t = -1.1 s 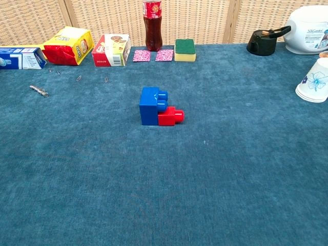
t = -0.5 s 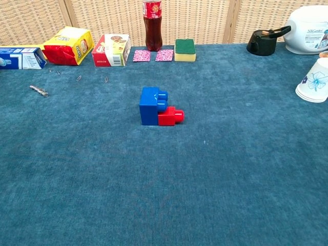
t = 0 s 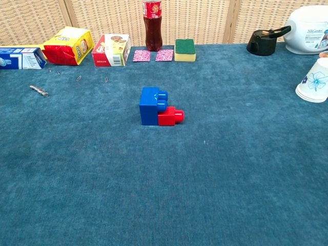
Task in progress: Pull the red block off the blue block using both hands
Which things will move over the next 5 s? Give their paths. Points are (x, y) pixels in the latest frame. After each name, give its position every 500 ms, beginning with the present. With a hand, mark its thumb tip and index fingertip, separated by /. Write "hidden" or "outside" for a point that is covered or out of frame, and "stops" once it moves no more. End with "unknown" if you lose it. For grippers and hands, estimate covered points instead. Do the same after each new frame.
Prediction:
blue block: (152, 106) (152, 106) (152, 106) (152, 106) (154, 105) (171, 100) (195, 90) (223, 82) (248, 81) (260, 83) (260, 86)
red block: (170, 116) (170, 116) (170, 116) (170, 116) (171, 116) (188, 111) (214, 101) (245, 92) (273, 89) (286, 91) (285, 96)
left hand: outside (87, 90)/(106, 57) (132, 100)/(141, 71) (150, 113)/(153, 87) (153, 109)/(151, 88) (169, 104)/(168, 81) (192, 92)/(193, 70) (221, 82)/(218, 62) (248, 79)/(239, 60) (260, 81)/(249, 62) (263, 84)/(251, 66)
right hand: outside outside outside outside outside outside outside outside (305, 95)/(293, 59) (299, 100)/(286, 66) (291, 104)/(280, 73)

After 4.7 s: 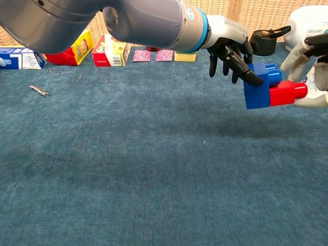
blue block: (261, 85) (260, 88) (258, 85) (257, 84) (259, 85) (260, 83) (251, 77) (227, 73) (198, 80) (181, 109) (199, 118)
red block: (287, 93) (284, 99) (282, 94) (283, 93) (282, 97) (284, 96) (293, 99) (298, 123) (299, 159) (303, 171) (303, 171)
left hand: (262, 82)/(250, 64) (263, 85)/(251, 67) (260, 81)/(248, 64) (260, 81)/(248, 64) (263, 82)/(249, 64) (265, 80)/(251, 61) (254, 74)/(241, 56) (228, 71)/(219, 52) (198, 80)/(194, 59) (181, 104)/(189, 70) (154, 86)/(163, 48)
right hand: (295, 104)/(282, 70) (289, 105)/(279, 75) (299, 110)/(286, 79) (289, 106)/(280, 79) (281, 104)/(282, 83) (277, 99)/(286, 84) (286, 102)/(297, 87) (289, 111)/(290, 92) (293, 112)/(281, 85) (317, 94)/(303, 61) outside

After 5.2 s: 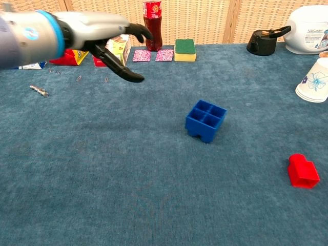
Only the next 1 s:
left hand: (143, 79)/(152, 39) (45, 80)/(54, 24) outside

